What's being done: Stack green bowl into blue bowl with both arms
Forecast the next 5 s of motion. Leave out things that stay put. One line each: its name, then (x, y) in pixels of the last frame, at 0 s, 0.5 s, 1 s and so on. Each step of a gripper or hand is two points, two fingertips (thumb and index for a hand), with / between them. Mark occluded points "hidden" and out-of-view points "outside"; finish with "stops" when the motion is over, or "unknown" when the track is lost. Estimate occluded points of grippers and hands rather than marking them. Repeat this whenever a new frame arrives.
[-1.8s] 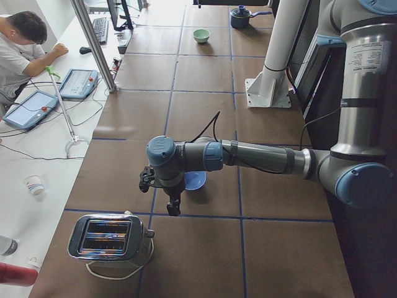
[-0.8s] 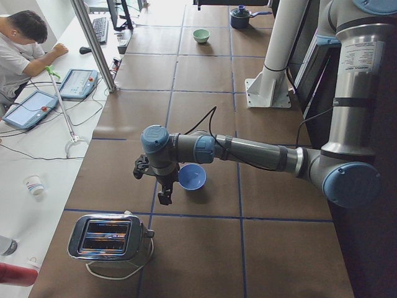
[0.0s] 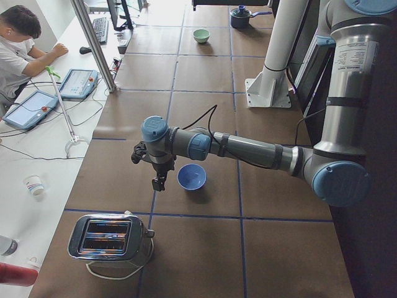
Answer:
blue bowl: (192, 177) (192, 177) (192, 177) (186, 165) (174, 142) (183, 113) (195, 87) (199, 86) stops
left gripper: (160, 191)/(156, 189) (172, 194)/(169, 191) (183, 197)/(183, 194) (185, 185)/(185, 182) (176, 159)/(175, 157) (186, 126)/(185, 124) (198, 96)/(198, 94) (202, 95)/(201, 93) (187, 107)/(186, 105) (173, 119)/(170, 117) (151, 159)/(146, 158)

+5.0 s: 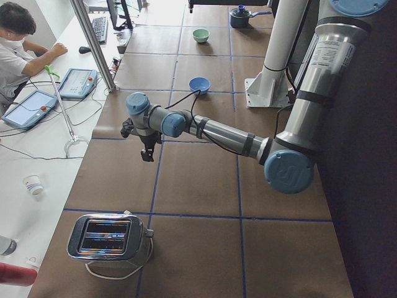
green bowl: (201, 36) (201, 36) (201, 36) (201, 36) (201, 36) (200, 36) (199, 38) (196, 50) (193, 62) (197, 75) (199, 80)
left gripper: (150, 161)/(145, 160) (169, 197)/(166, 195) (181, 221)/(180, 219) (182, 219)/(182, 217) stops
right gripper: (190, 13)/(190, 12) (193, 13)/(193, 12) (195, 17)/(195, 15) (199, 25)/(199, 23) (202, 34)/(202, 31) (201, 34)/(201, 32) (199, 36)/(200, 34) (198, 47)/(198, 45) (196, 58)/(197, 56) (201, 72)/(202, 70) (202, 76)/(203, 74)
human hand on the right: (62, 44)/(68, 50) (62, 44)/(68, 50) (63, 45)/(68, 50) (63, 45)/(68, 50) (63, 45)/(68, 50) (63, 45)/(68, 50) (63, 45)/(68, 50) (63, 45)/(68, 50) (63, 45)/(68, 50) (63, 45)/(68, 50) (45, 37)/(48, 38)
human hand on the left: outside outside outside outside outside outside (16, 34)/(14, 29) (14, 32)/(13, 27) (13, 31)/(12, 26) (12, 30)/(13, 25) (10, 29)/(11, 24)

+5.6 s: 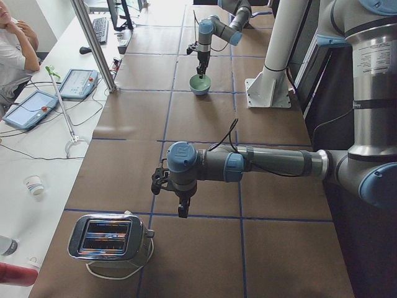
left gripper: (183, 218)/(182, 215) (184, 220)/(184, 217) (185, 222)/(185, 219) (186, 223)/(186, 221) (187, 223)/(187, 220) (189, 222)/(189, 220) (190, 221)/(190, 219) (189, 220)/(188, 217) stops
right gripper: (201, 78)/(202, 76) (195, 56)/(196, 53) (189, 33)/(190, 31) (183, 10)/(184, 9) outside outside outside outside outside outside outside
human hand on the right: (18, 25)/(17, 21) (19, 27)/(18, 24) (20, 30)/(19, 26) (21, 32)/(19, 28) (22, 33)/(20, 30) (23, 34)/(21, 31) (24, 36)/(22, 32) (28, 41)/(25, 38) (36, 38)/(36, 38) (44, 35)/(48, 38) (51, 34)/(58, 39)
human hand on the left: (6, 27)/(9, 22) (4, 28)/(7, 23) (3, 28)/(6, 24) (2, 29)/(4, 25) (2, 30)/(4, 29) (3, 32)/(4, 33) (3, 33)/(4, 35) (2, 31)/(4, 27) (18, 33)/(21, 32) (33, 34)/(37, 37) (45, 35)/(50, 41)

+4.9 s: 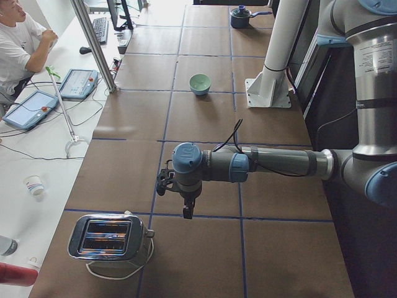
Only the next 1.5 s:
human hand on the right: (50, 33)/(56, 38) (55, 36)/(62, 41) (61, 39)/(68, 45) (65, 42)/(72, 48)

